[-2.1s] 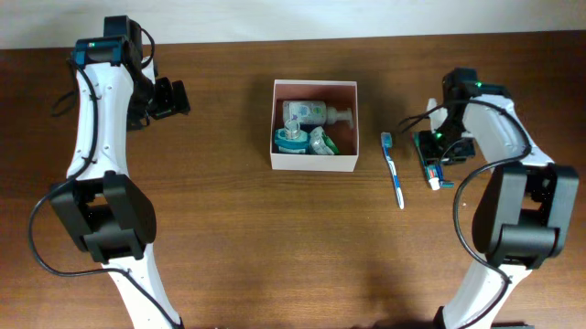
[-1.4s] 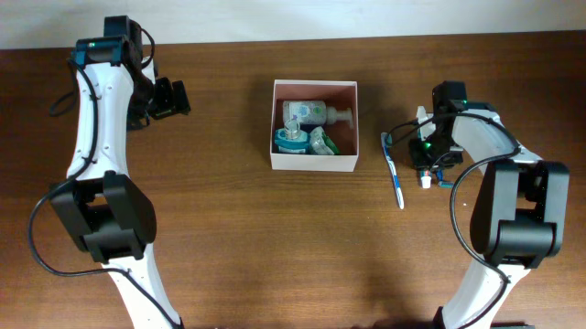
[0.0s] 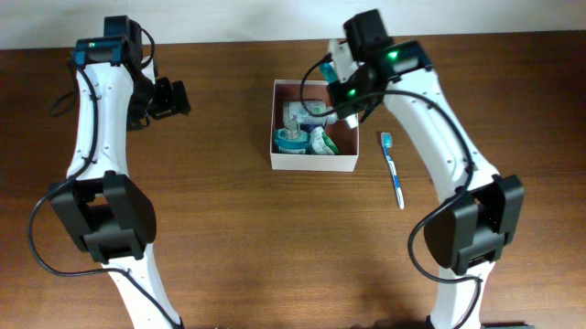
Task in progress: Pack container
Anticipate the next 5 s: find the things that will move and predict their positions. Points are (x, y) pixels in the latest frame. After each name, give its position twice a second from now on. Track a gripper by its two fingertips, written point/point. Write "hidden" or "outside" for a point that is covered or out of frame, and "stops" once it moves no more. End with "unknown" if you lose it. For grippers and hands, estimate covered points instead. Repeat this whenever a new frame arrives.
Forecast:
teal toothpaste tube with white cap: (340, 95) (335, 127) (344, 132) stops
blue disposable razor: hidden hidden hidden hidden (439, 166) (442, 161) (438, 139) (385, 124) (331, 110) (330, 121) (329, 131)
robot's right gripper: (340, 104)/(341, 103) (336, 135)/(337, 134) (338, 127)/(352, 121) (428, 124)/(444, 124) (431, 164)/(446, 164) (434, 172)/(436, 173) (440, 129)/(440, 129) (368, 115)/(368, 115) (328, 114)/(329, 114) (326, 127)/(326, 127) (328, 136)/(329, 136)

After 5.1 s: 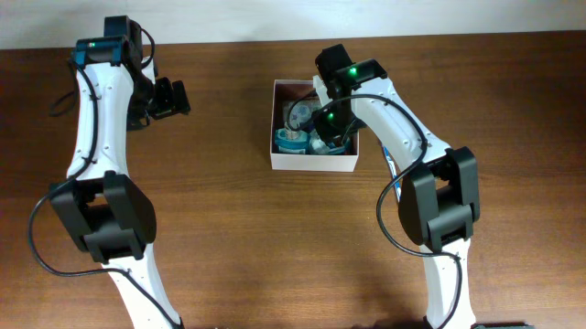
blue and white toothbrush: (393, 170) (393, 170) (393, 170) (393, 170) (393, 170) (393, 170) (394, 170) (399, 168) (408, 156) (371, 99) (354, 108)
robot's right gripper: (325, 138)/(334, 135) (326, 99)/(342, 94) (396, 107)/(409, 106) (388, 149)/(399, 148) (383, 162)/(394, 161) (381, 169)/(395, 168) (390, 169)/(404, 168) (396, 166)/(396, 166) (409, 148)/(409, 148) (364, 95)/(364, 95) (338, 95)/(338, 95)

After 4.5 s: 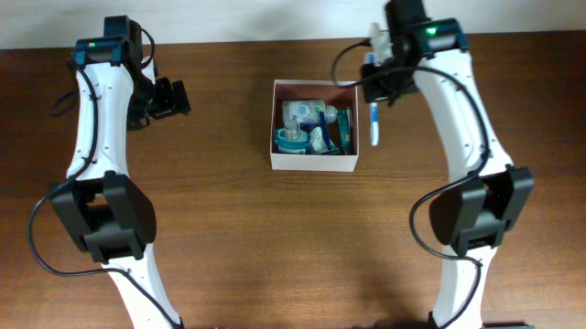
blue and white toothbrush: (373, 99) (355, 107) (341, 115) (337, 118) stops
robot's right gripper: (368, 94)/(368, 94) (338, 94)/(339, 94) (339, 114)/(339, 114) (338, 116)/(340, 116) (334, 124)/(349, 120) (412, 67)/(456, 65) (440, 83)/(497, 83) (444, 58)/(503, 54) (452, 66)/(525, 40) (422, 166)/(482, 144) (408, 194)/(462, 179)

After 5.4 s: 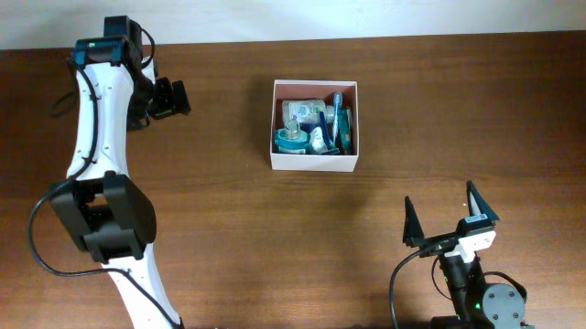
robot's left gripper: (145, 126)/(188, 112) (145, 126)/(188, 112) (145, 126)/(188, 112) (145, 126)/(188, 112) (145, 126)/(188, 112) (145, 126)/(188, 112) (145, 126)/(188, 112) (142, 126)/(185, 113) (92, 76)/(146, 60) outside/(61, 146) outside/(81, 212)
robot's right gripper: (408, 197)/(461, 184) (403, 199)/(451, 188) (395, 205)/(440, 194) (403, 202)/(450, 196) stops

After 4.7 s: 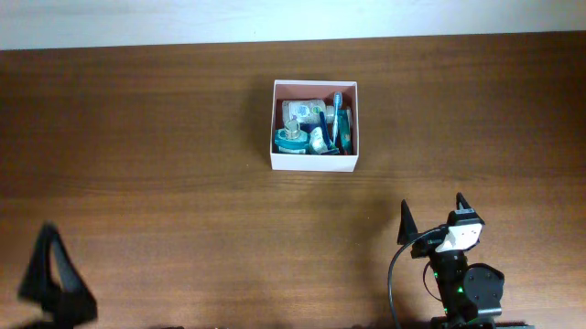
robot's left gripper: outside/(52, 218) (45, 210)/(112, 186) (101, 208)/(154, 193) (125, 209)/(175, 199) (136, 215)/(183, 205) stops

